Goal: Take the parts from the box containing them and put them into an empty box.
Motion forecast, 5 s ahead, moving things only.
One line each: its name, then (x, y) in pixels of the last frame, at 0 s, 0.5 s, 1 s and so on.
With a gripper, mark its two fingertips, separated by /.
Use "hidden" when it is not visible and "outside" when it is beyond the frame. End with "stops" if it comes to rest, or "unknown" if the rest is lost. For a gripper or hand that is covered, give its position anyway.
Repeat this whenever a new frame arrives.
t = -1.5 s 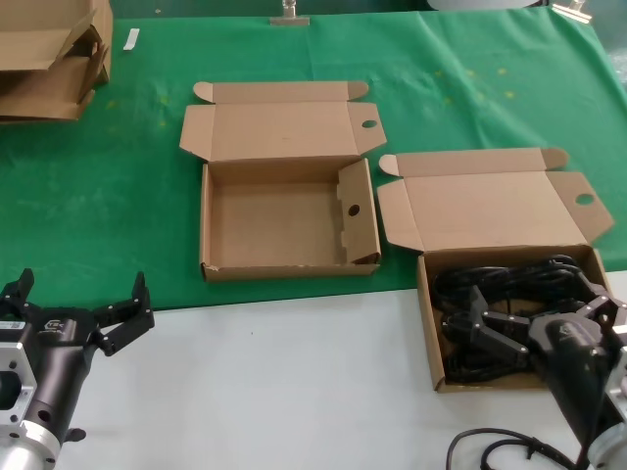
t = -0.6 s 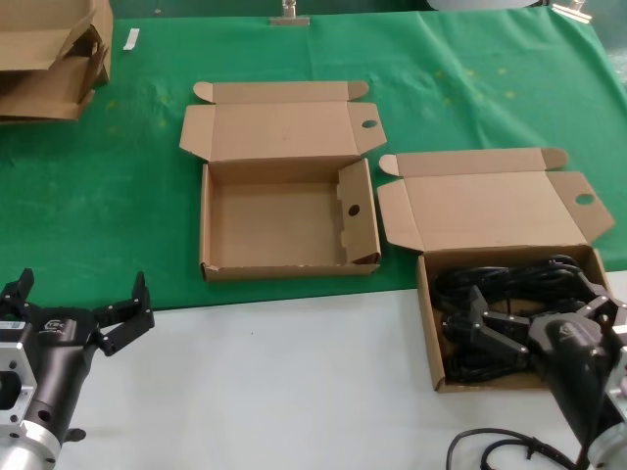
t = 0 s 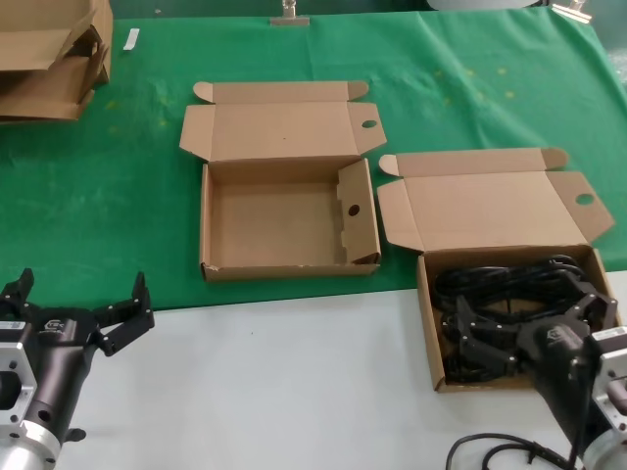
bundled black power cable: (509, 330) (509, 330) (509, 330) (509, 330) (509, 330) (509, 330) (511, 325) (511, 317) (507, 307) (428, 272) (349, 237)
robot's right gripper: (469, 300)/(570, 275) (512, 290)/(613, 234) (535, 321)/(589, 232) (521, 356)/(560, 264) (511, 358)/(544, 268) (503, 358)/(530, 276) (504, 341)/(523, 286) (500, 336)/(511, 308) (498, 314)/(503, 303) (485, 256)/(491, 245) (333, 208)/(336, 197)

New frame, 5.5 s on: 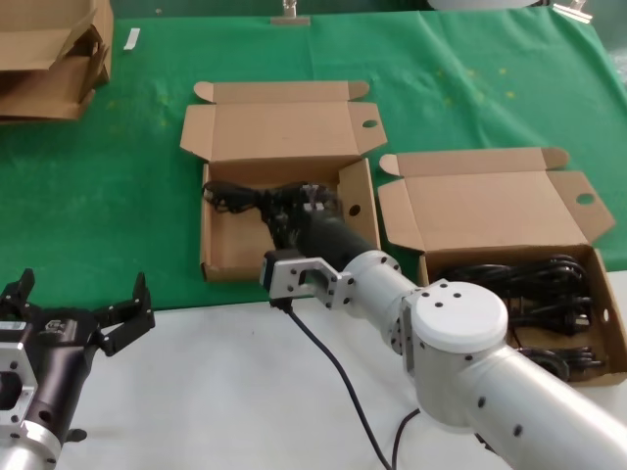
bundled black power cable: (269, 202) (267, 209) (273, 218) stops
robot's right gripper: (260, 203)/(262, 194) (258, 213)/(259, 202) (266, 192)/(273, 168) (331, 183)/(359, 133) (344, 220)/(401, 155) (371, 245)/(448, 188) (407, 264)/(495, 223) (449, 282)/(545, 257) (485, 295)/(586, 281) stops

